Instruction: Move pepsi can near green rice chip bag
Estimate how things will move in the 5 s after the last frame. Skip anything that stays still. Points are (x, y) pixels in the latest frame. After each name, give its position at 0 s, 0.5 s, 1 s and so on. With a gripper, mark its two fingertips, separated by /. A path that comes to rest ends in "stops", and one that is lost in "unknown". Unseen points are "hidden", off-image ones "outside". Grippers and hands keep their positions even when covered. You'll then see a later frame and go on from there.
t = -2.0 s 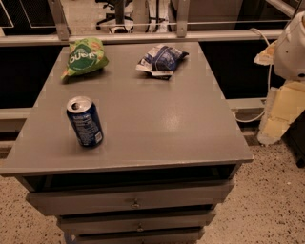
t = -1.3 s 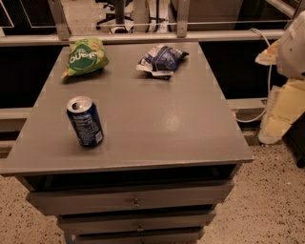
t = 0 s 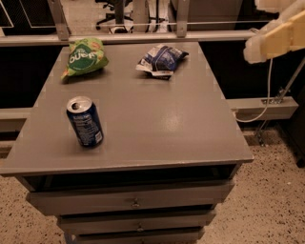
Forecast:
robot gripper: (248, 53)/(257, 3) (205, 83)/(227, 28) (202, 84)/(226, 27) (179, 102)/(208, 46) (165, 117)/(192, 60) (154, 130)/(177, 71) (143, 143)/(162, 81) (133, 148)/(152, 86) (120, 151)/(139, 91) (103, 153)/(122, 93) (86, 153)/(105, 93)

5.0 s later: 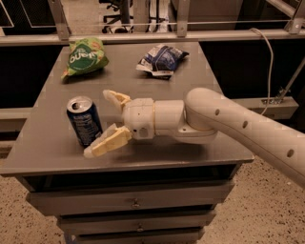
blue pepsi can: (85, 122) (85, 122) (87, 119) (89, 116) (102, 103) (120, 94) (134, 88) (134, 88) (137, 81) (139, 67) (134, 63)
robot gripper: (86, 153)/(105, 93) (77, 151)/(94, 97) (75, 143)/(90, 100) (77, 130)/(89, 101) (88, 113)/(101, 91) (106, 102)/(122, 82) (120, 94)/(137, 77) (120, 93)/(137, 76) (122, 85)/(140, 70) (125, 71)/(143, 56) (120, 67)/(138, 53)

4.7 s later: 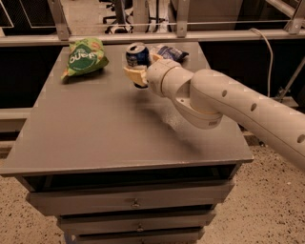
blue pepsi can: (139, 65) (132, 62) (127, 61) (125, 57) (122, 55) (119, 54) (117, 55) stops
robot gripper: (125, 69)/(142, 54) (118, 66)/(136, 53) (113, 63)/(130, 52) (111, 60)/(128, 49) (109, 57)/(126, 46) (106, 55)/(123, 46) (104, 56)/(122, 46) (101, 57)/(122, 46) (97, 60)/(129, 44) (94, 64)/(136, 42) (100, 68)/(147, 42)

